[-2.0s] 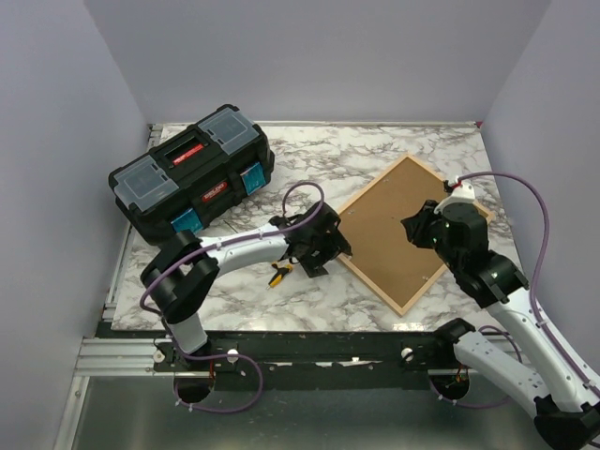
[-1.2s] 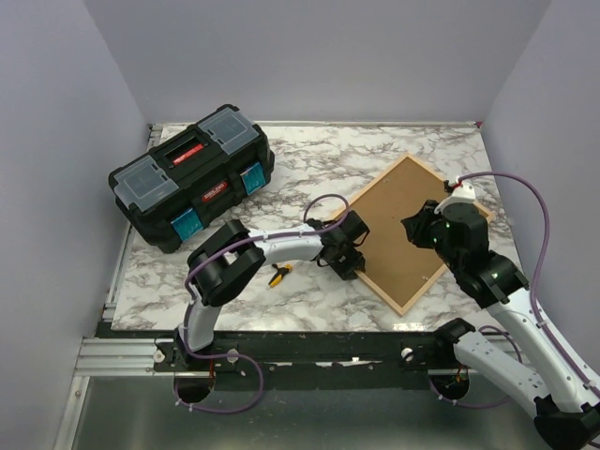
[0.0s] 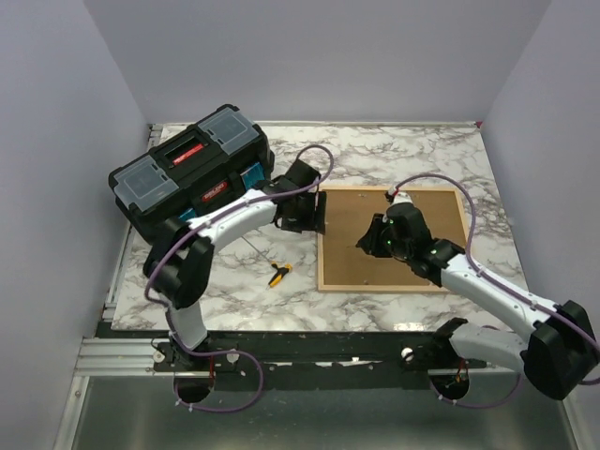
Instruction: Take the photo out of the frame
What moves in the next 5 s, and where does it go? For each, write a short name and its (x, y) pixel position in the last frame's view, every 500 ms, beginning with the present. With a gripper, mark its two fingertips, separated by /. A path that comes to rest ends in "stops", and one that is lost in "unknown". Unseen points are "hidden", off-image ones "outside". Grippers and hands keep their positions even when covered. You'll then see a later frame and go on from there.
green and black screwdriver: (363, 246) (343, 220) (339, 221) hidden hidden hidden hidden hidden (397, 232) stops
robot's left gripper: (303, 231)/(324, 232) (264, 173)/(292, 179) (262, 186)/(289, 194) (261, 186)/(289, 193) (263, 188)/(290, 195) (267, 192)/(293, 198) (301, 236)/(326, 238) (309, 298)/(335, 284) (329, 309)/(344, 287) (334, 303)/(349, 278) (339, 291)/(344, 282)
robot's right gripper: (361, 242)/(365, 242) (340, 215)/(345, 216) (332, 213)/(337, 214) (329, 219)/(334, 219) (330, 222)/(335, 221) (348, 214)/(353, 214) (378, 216)/(383, 216) (387, 223)/(393, 224) (395, 226)/(401, 227) stops

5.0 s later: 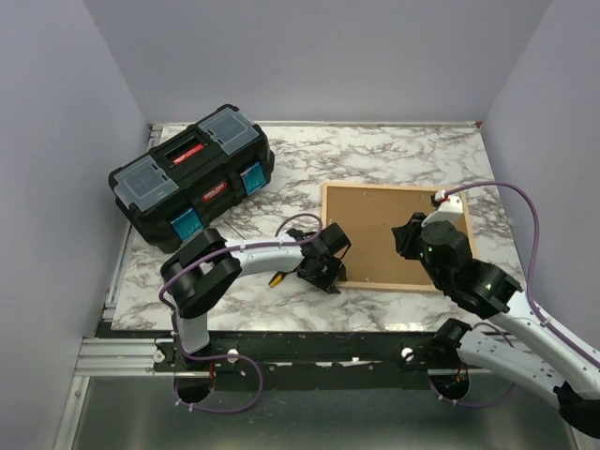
wooden picture frame: (397, 236) (400, 241) (380, 247) stops
green and black screwdriver: (398, 233) (398, 233) (392, 237) (381, 238) (361, 243) (345, 231) hidden hidden hidden hidden (338, 226)
robot's left gripper: (339, 290)/(343, 282) (318, 223)/(319, 222) (319, 192)/(321, 192) (310, 181)/(327, 181) (275, 141)/(299, 141) (270, 184)/(292, 187) (272, 179)/(294, 182) (274, 179)/(295, 182) (275, 180)/(296, 183) stops
robot's right gripper: (397, 228)/(403, 229) (398, 229)/(404, 229) (389, 232)/(394, 233) (379, 234)/(384, 234) (359, 240)/(364, 240) (337, 220)/(342, 220) (329, 203)/(334, 203) (328, 210)/(333, 210) (327, 216)/(332, 216) (328, 224)/(333, 224) (335, 226)/(340, 226)

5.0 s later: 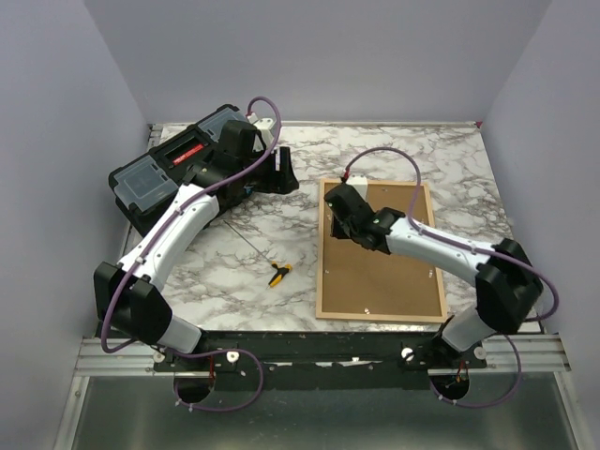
wooden picture frame: (379, 249) (379, 249) (379, 249) (379, 249) (379, 249) (379, 249) (379, 249) (379, 249) (379, 249) (387, 249) (393, 237)
green and black screwdriver: (338, 226) (345, 254) (340, 274) (342, 277) (340, 277) (340, 274) (347, 263) (370, 260) (377, 261) stops
robot's left gripper: (277, 182)/(298, 185) (283, 185)/(303, 188) (289, 189)/(309, 193) (289, 191)/(309, 195) (290, 191)/(311, 195) (290, 191)/(311, 196) (291, 192)/(312, 197) (314, 215)/(334, 223) (310, 285)/(327, 289) (324, 284)/(327, 285) (321, 241)/(323, 242)
robot's right gripper: (335, 226)/(340, 226) (341, 253)/(346, 253) (337, 274)/(342, 273) (340, 278)/(345, 277) (337, 277)/(342, 276) (337, 272)/(342, 272) (342, 264)/(347, 264) (369, 259)/(374, 259) (375, 262)/(380, 262) stops

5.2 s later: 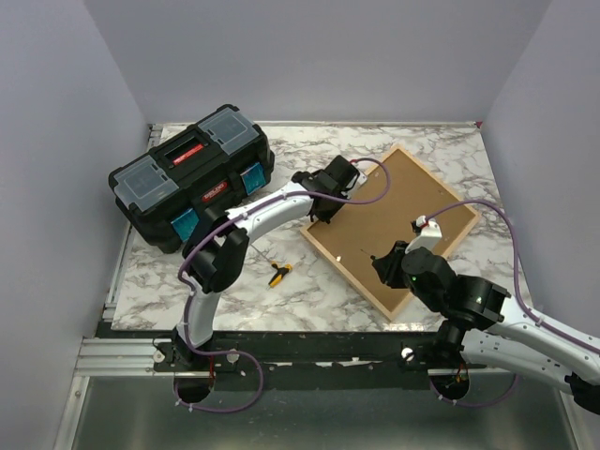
wooden picture frame: (392, 226) (397, 223) (397, 223) (397, 223) (398, 224) (403, 241) (404, 249) stops
robot's left gripper: (322, 214)/(323, 215) (299, 177)/(316, 186) (310, 275)/(330, 265) (345, 293)/(361, 279) (355, 278)/(357, 276) (329, 265)/(331, 265) (318, 262)/(332, 260) (277, 185)/(300, 184) (260, 192)/(286, 196) stops
robot's right gripper: (376, 261)/(381, 261) (374, 262)/(379, 262) (374, 260)/(379, 260) (378, 259)/(383, 259) (378, 259)/(383, 259) (376, 260)/(381, 260) (369, 262)/(374, 262) (356, 246)/(361, 246) (340, 226)/(346, 226) (338, 227)/(343, 227) (342, 236)/(348, 236)

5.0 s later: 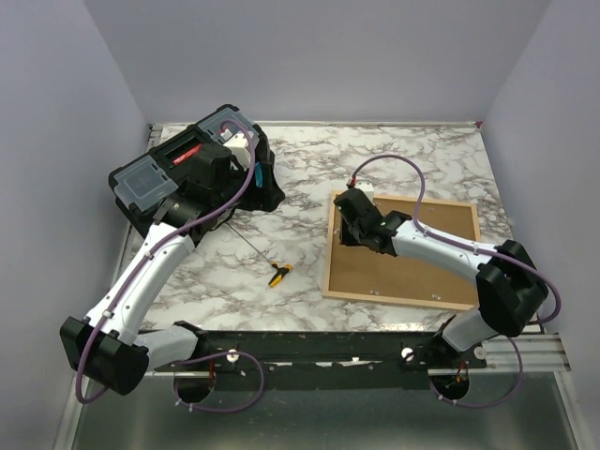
green and black screwdriver: hidden hidden hidden hidden hidden hidden (341, 239) (320, 241) (259, 270) (249, 262) (249, 259)
robot's left gripper: (258, 191)/(284, 195) (259, 192)/(285, 196) (259, 192)/(285, 196) (259, 192)/(285, 196) (259, 192)/(285, 196) (259, 192)/(285, 196) (260, 193)/(285, 197) (248, 186)/(275, 189) (226, 182)/(255, 182) stops
robot's right gripper: (342, 236)/(347, 236) (345, 235)/(350, 235) (341, 229)/(346, 229) (340, 232)/(345, 232) (344, 239)/(349, 239) (348, 237)/(353, 237) (344, 242)/(349, 242) (317, 245)/(321, 245) (253, 272)/(257, 271) (245, 265)/(250, 263) (247, 260)/(251, 257)

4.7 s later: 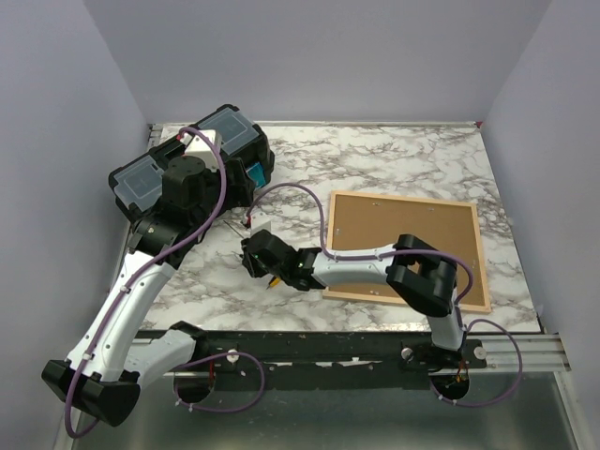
wooden picture frame: (404, 249) (404, 249) (404, 249) (404, 249) (404, 249) (404, 249) (412, 255) (420, 258) (418, 252) (411, 250) (405, 248)
robot's left gripper: (224, 182)/(253, 182) (224, 182)/(253, 182) (224, 182)/(254, 182) (224, 182)/(254, 182) (241, 188)/(273, 188) (269, 208)/(294, 206) (282, 240)/(301, 232) (294, 255)/(308, 243) (324, 257)/(336, 242) (336, 249)/(340, 244) (333, 243)/(336, 240)
robot's right gripper: (245, 262)/(249, 259) (247, 261)/(251, 258) (251, 268)/(260, 262) (254, 266)/(277, 250) (316, 288)/(345, 271) (332, 301)/(357, 286) (324, 298)/(333, 290) (336, 285)/(337, 284) (331, 279)/(331, 278) (323, 277)/(324, 276) (312, 278)/(324, 264)

